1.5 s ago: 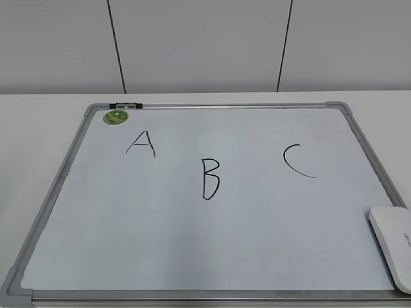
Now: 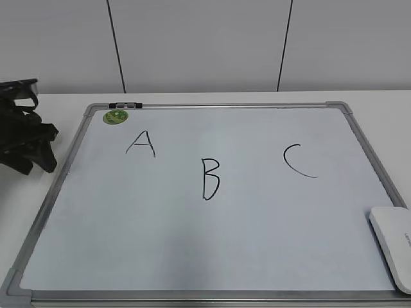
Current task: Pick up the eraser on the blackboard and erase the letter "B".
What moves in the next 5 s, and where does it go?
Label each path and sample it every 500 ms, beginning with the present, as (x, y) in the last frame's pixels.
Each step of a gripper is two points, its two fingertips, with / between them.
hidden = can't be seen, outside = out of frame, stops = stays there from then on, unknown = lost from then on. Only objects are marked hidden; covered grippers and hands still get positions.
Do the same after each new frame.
robot's left gripper: (55, 154)/(75, 152) (65, 161)/(83, 159) (68, 165)/(85, 163) (71, 167)/(84, 166) (81, 168)/(87, 167) stops
robot's right gripper: outside outside outside outside outside outside outside outside outside (400, 243)/outside (384, 251)/outside

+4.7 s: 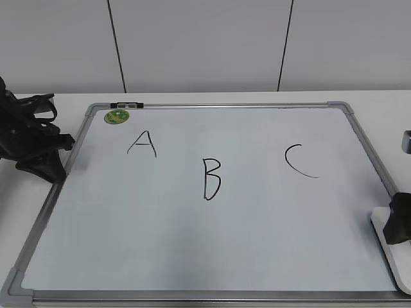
white board eraser: (398, 248) (398, 248) (398, 246) (355, 203) (313, 160) (262, 159) (238, 160) (232, 160) (198, 172) (216, 163) (231, 157)
robot's right gripper: (392, 242)/outside (385, 257)/outside (389, 250)/outside (373, 217)/(408, 214) (297, 154)/(328, 147) (247, 160)/(271, 149) (223, 161)/(244, 150) (217, 164)/(237, 153) (183, 179)/(203, 162) (198, 170)/(218, 156) (222, 159)/(243, 148)

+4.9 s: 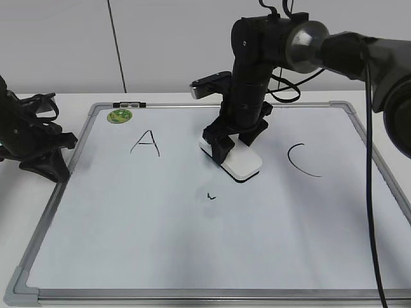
white board eraser: (230, 157) (231, 157) (222, 161) (210, 167) (214, 179) (218, 191) (236, 185) (269, 159) (320, 141) (370, 137) (370, 149)
robot's right gripper: (221, 160)/(241, 148) (221, 159)/(242, 147) (214, 161)/(234, 149) (195, 172)/(215, 157) (193, 185)/(214, 169) (196, 196)/(218, 180) (227, 197)/(248, 181) (258, 182)/(280, 167) (298, 132)/(325, 119) (364, 139)/(396, 136) (362, 142)/(393, 142)

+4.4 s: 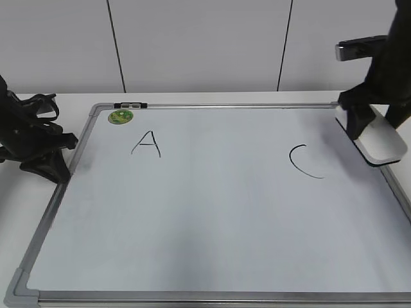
white board eraser: (371, 134) (370, 146) (369, 157) (369, 164) stops
robot's left gripper: (85, 168)/(87, 168) (85, 168)/(87, 168) (85, 168)/(87, 168) (85, 168)/(87, 168) (85, 168)/(87, 168) (81, 170)/(90, 169) (78, 142)/(94, 140) (68, 89)/(86, 87) (57, 8)/(78, 8) outside outside
robot's right gripper: (352, 135)/(382, 129) (364, 143)/(396, 142) (356, 156)/(386, 155) (353, 163)/(383, 162) (351, 159)/(383, 159) (358, 145)/(392, 144) (366, 128)/(401, 126) (405, 75)/outside outside outside outside

